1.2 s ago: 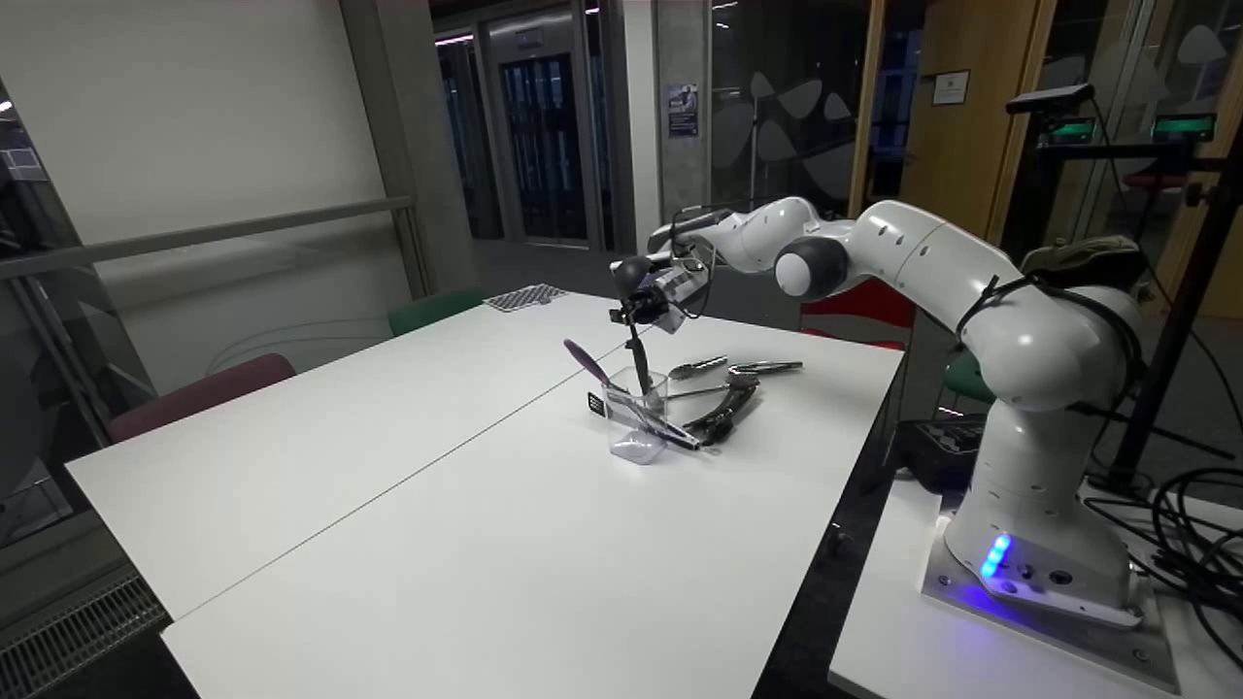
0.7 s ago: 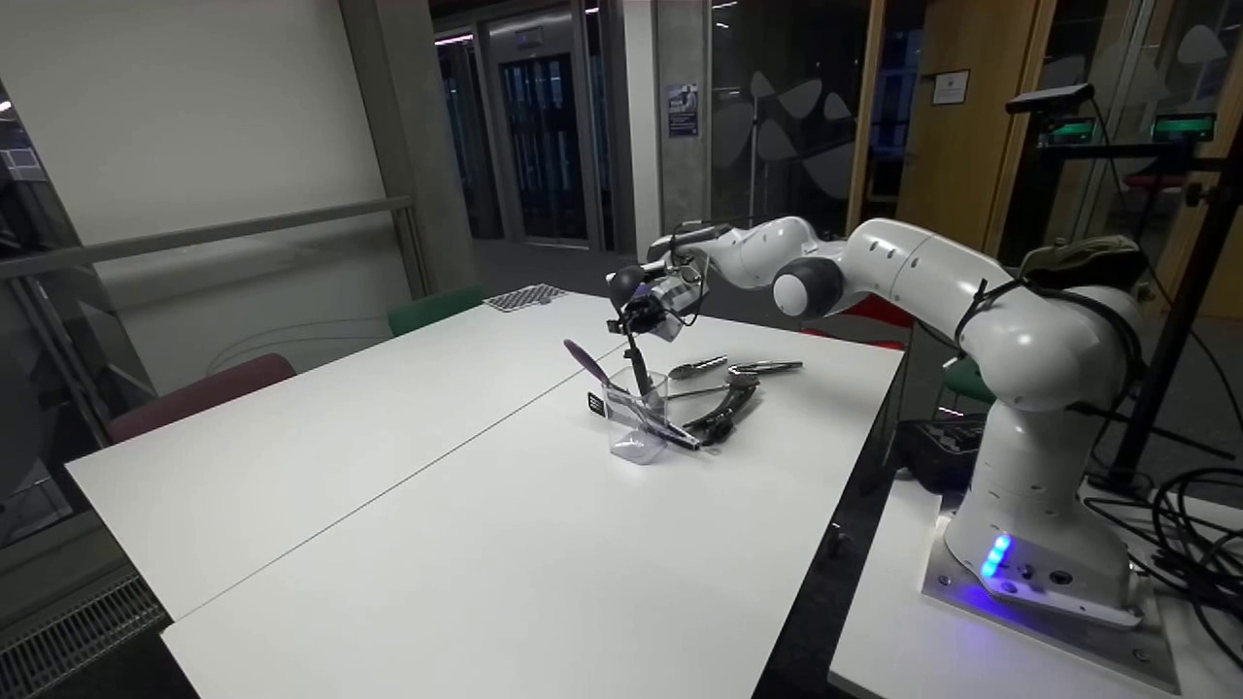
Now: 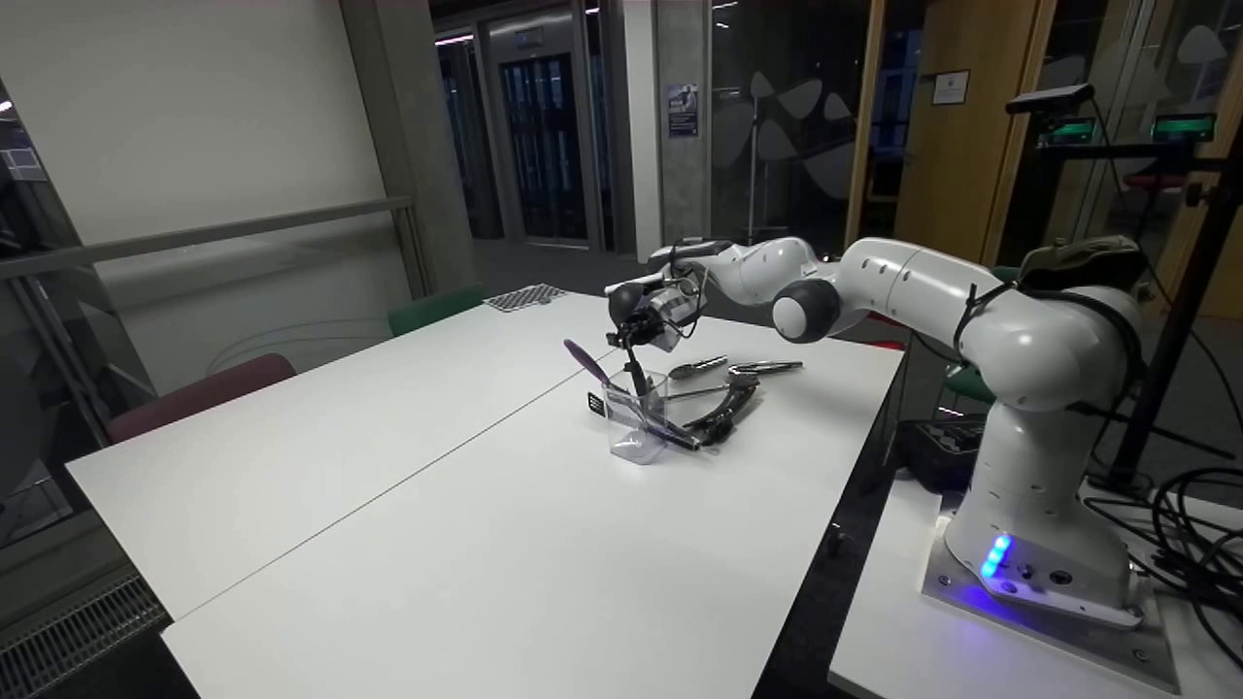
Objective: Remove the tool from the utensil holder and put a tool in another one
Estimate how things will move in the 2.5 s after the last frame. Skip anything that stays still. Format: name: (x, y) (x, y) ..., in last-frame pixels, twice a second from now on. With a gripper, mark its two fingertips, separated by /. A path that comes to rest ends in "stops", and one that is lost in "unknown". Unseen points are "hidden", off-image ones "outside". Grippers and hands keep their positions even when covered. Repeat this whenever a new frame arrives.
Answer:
black ladle: (631, 355) (633, 363) (638, 366) (645, 371) stops
gripper: (627, 347)/(623, 348) (628, 353)/(625, 354) (633, 359)/(626, 361) (645, 356)/(616, 363) (655, 355)/(616, 364) (666, 319)/(626, 325)

